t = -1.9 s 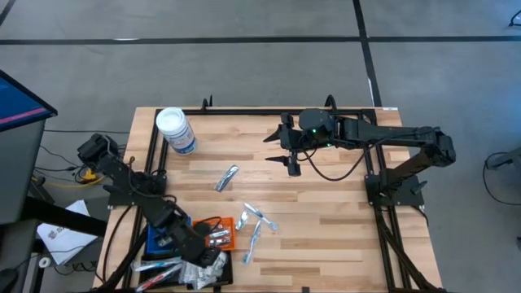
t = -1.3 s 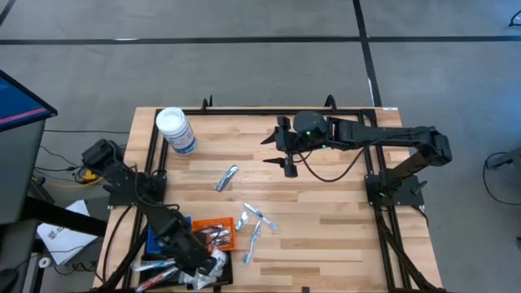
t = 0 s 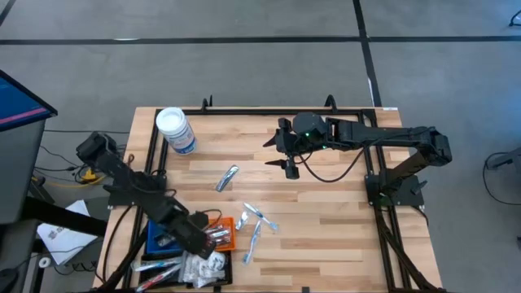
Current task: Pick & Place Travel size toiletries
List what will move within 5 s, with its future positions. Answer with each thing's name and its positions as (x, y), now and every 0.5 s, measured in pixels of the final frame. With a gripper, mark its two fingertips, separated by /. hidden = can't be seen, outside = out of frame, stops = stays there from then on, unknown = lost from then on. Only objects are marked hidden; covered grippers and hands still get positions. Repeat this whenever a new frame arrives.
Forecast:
shiny wrapped dark comb: (227, 178) (227, 178) (227, 178) (227, 178) (227, 178) (230, 178) (240, 178) (243, 178) stops
robot's left gripper: (198, 255)/(198, 255) (218, 223)/(218, 223) (226, 197)/(226, 197) (219, 188)/(219, 188) (220, 181)/(220, 181) (225, 173)/(226, 173) (242, 174)/(242, 174) (243, 174)/(243, 174) (243, 176)/(243, 176) (245, 171)/(245, 171) (244, 178)/(244, 178)
robot's right gripper: (265, 163)/(263, 147) (267, 166)/(265, 150) (269, 166)/(266, 152) (279, 158)/(277, 145) (284, 160)/(280, 146) (274, 158)/(272, 145) (268, 167)/(267, 155) (266, 188)/(265, 177) (262, 184)/(261, 170) stops

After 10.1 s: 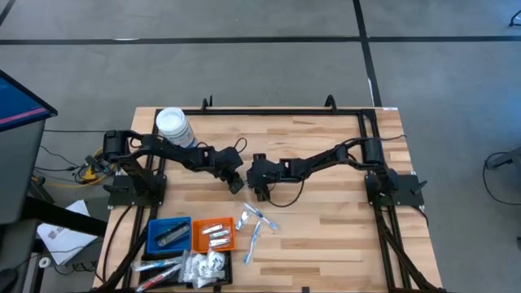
shiny wrapped dark comb: (247, 181) (248, 181) (244, 180) (238, 177) (239, 175) (239, 174) (239, 173) (237, 174) (218, 187) (195, 199) (178, 227)
robot's left gripper: (240, 182)/(240, 182) (240, 182)/(240, 182) (240, 168)/(240, 168) (224, 165)/(224, 165) (228, 171)/(226, 180) (239, 167)/(237, 183) (242, 169)/(241, 177) (241, 174)/(240, 174) (218, 191)/(218, 191) (185, 229)/(185, 229) (175, 228)/(175, 229)
robot's right gripper: (248, 186)/(247, 173) (250, 182)/(250, 181) (255, 184)/(255, 183) (245, 176)/(245, 176) (245, 180)/(245, 180) (245, 176)/(245, 176) (245, 178)/(245, 178) (252, 182)/(251, 169) (283, 167)/(281, 146) (279, 165)/(278, 145) (278, 165)/(277, 145)

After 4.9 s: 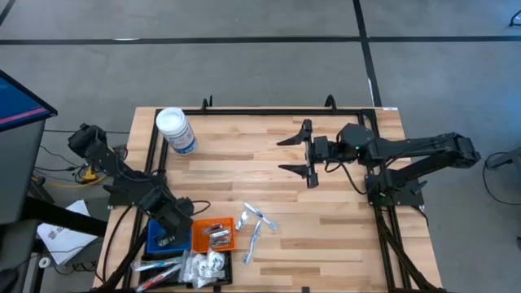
shiny wrapped dark comb: (178, 225) (175, 232) stops
robot's left gripper: (176, 229)/(176, 229) (170, 232)/(170, 233) (165, 231)/(168, 238) (179, 221)/(182, 226) (198, 214)/(199, 220) (201, 217)/(202, 223) (205, 222)/(206, 228) (207, 226)/(207, 232) (209, 226)/(209, 232) stops
robot's right gripper: (278, 166)/(277, 145) (278, 166)/(277, 145) (278, 167)/(276, 147) (273, 178)/(272, 160) (263, 188)/(264, 173) (258, 210)/(259, 195) (255, 219)/(258, 204) (259, 222)/(262, 208) (261, 222)/(265, 208) stops

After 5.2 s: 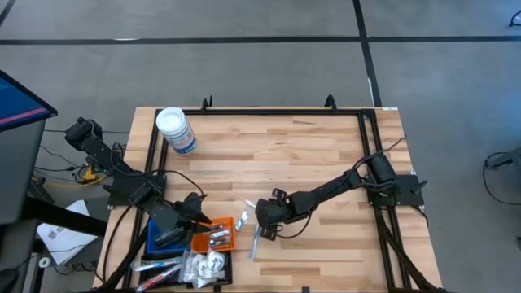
wrapped blue toothbrush: (262, 212) (264, 208) (266, 205) (267, 203) (269, 201) (270, 201) (270, 200) (269, 198) (263, 196) (252, 200) (251, 204)
wrapped blue toothbrush: (256, 238) (269, 230) (280, 224) (281, 228) stops
robot's left gripper: (212, 224)/(212, 230) (212, 224)/(212, 230) (212, 224)/(212, 230) (212, 224)/(212, 231) (212, 224)/(212, 231) (212, 224)/(212, 231) (213, 223)/(213, 230) (214, 223)/(213, 230) (223, 210)/(222, 217) (247, 203)/(246, 211) (252, 192)/(251, 205)
robot's right gripper: (264, 220)/(267, 211) (269, 214)/(270, 212) (270, 205)/(270, 204) (263, 212)/(263, 211) (271, 203)/(271, 201) (274, 205)/(277, 196) (274, 203)/(277, 193) (275, 197)/(276, 194) (269, 199)/(269, 198) (256, 199)/(256, 198) (259, 205)/(259, 204)

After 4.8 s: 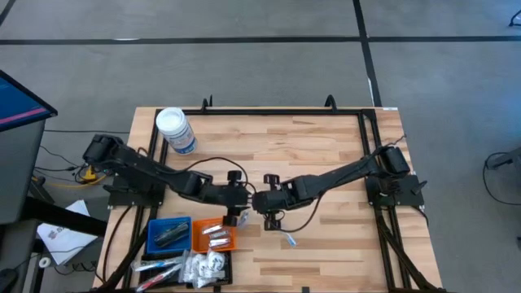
wrapped blue toothbrush: (252, 204) (249, 203) (247, 209) (246, 215) (242, 219) (231, 222) (222, 229) (220, 236) (228, 231) stops
robot's left gripper: (251, 195)/(250, 206) (251, 199)/(250, 206) (248, 209)/(248, 210) (238, 214)/(238, 214) (232, 218)/(232, 219) (226, 213)/(226, 214) (222, 232)/(222, 233) (225, 233)/(224, 234) (228, 229)/(227, 230) (239, 226)/(239, 227) (232, 231)/(232, 232)
robot's right gripper: (259, 203)/(259, 202) (259, 202)/(259, 201) (257, 209)/(256, 203) (259, 216)/(257, 206) (260, 215)/(259, 206) (266, 204)/(266, 193) (262, 217)/(260, 206) (232, 228)/(229, 211) (231, 241)/(225, 222) (230, 237)/(225, 220) (230, 237)/(225, 222)

